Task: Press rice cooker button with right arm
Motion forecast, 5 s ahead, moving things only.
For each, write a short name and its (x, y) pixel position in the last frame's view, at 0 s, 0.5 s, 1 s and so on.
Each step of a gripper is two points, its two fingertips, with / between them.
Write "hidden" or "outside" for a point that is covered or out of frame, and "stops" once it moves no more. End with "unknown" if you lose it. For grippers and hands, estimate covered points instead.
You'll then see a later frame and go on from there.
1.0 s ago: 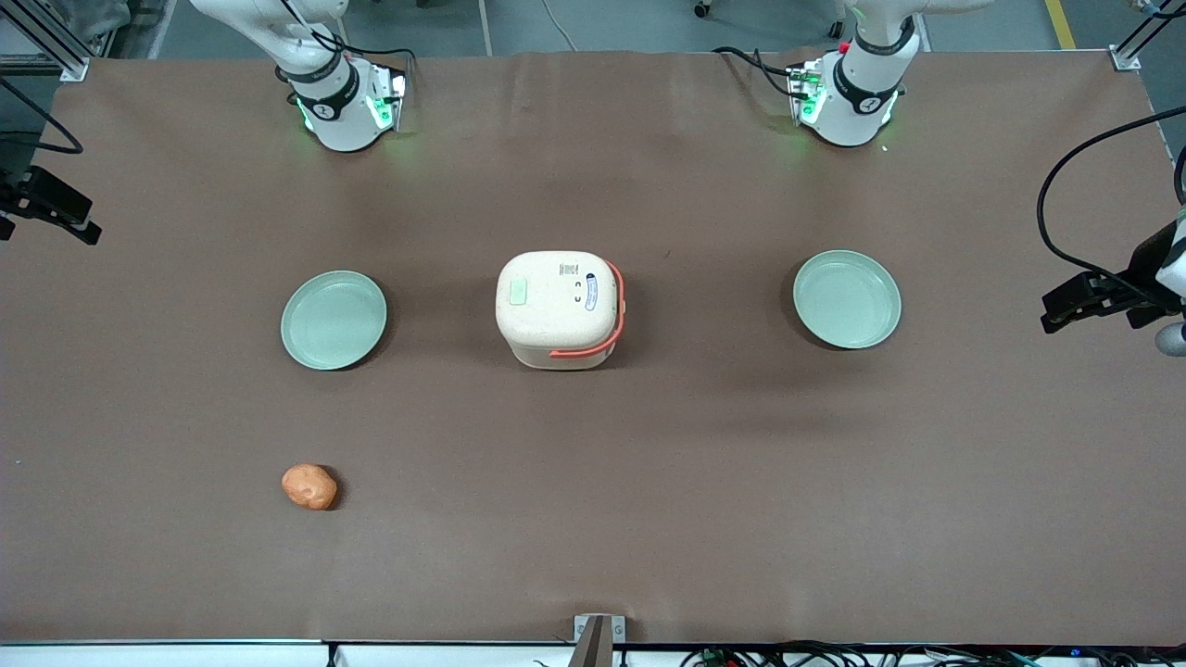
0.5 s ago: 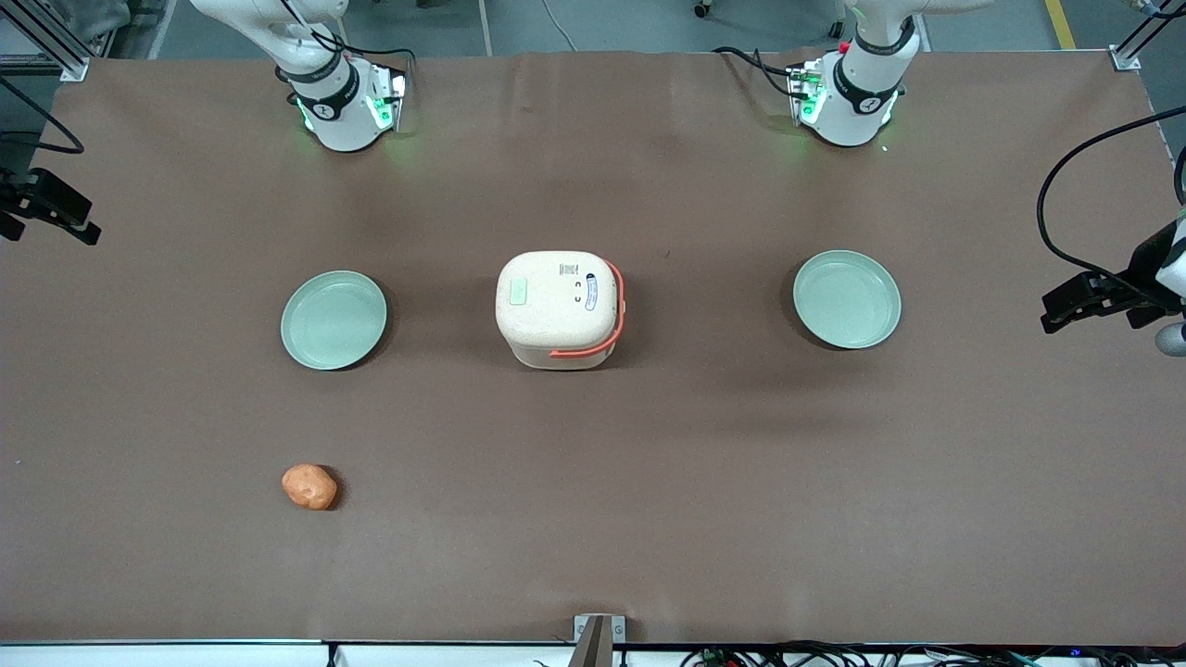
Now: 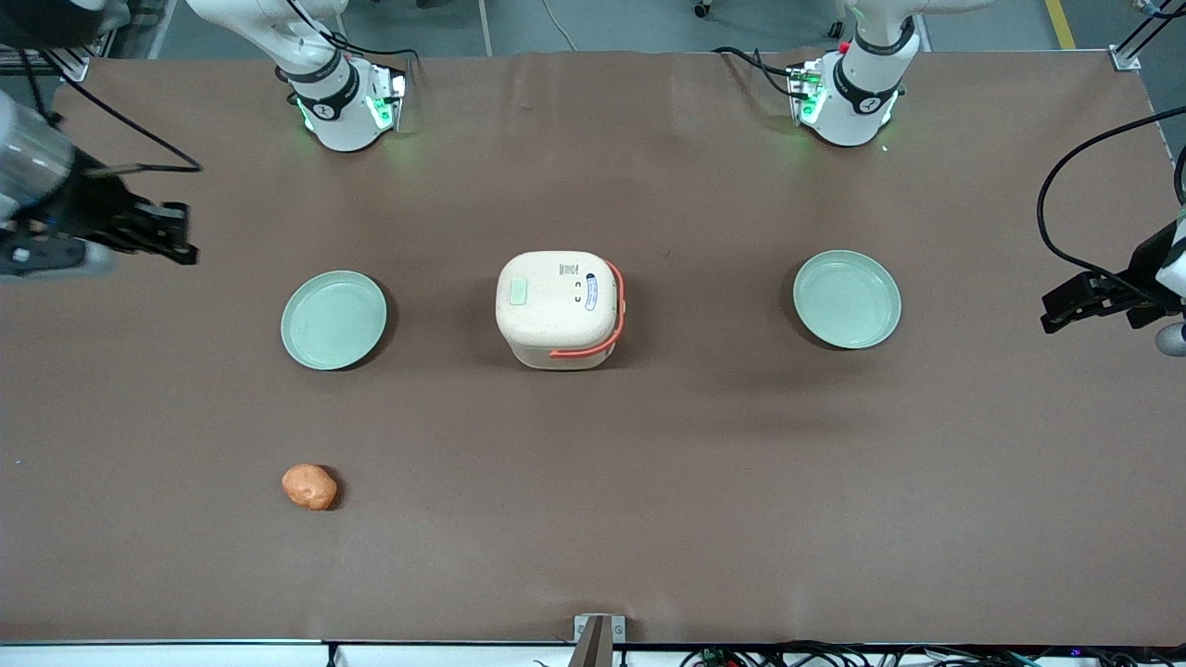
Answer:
white rice cooker lid: (558, 296) (558, 296) (558, 296) (558, 296) (560, 295) (578, 286) (596, 276) stops
gripper: (191, 258)/(199, 257) (384, 264)/(385, 264) (488, 278)/(489, 278) (512, 284)/(513, 284) (518, 286)/(519, 285) (504, 272)/(504, 272) (374, 261)/(376, 261) (198, 256)/(209, 259) (88, 248)/(144, 268) (48, 245)/(118, 257) (28, 248)/(100, 256)

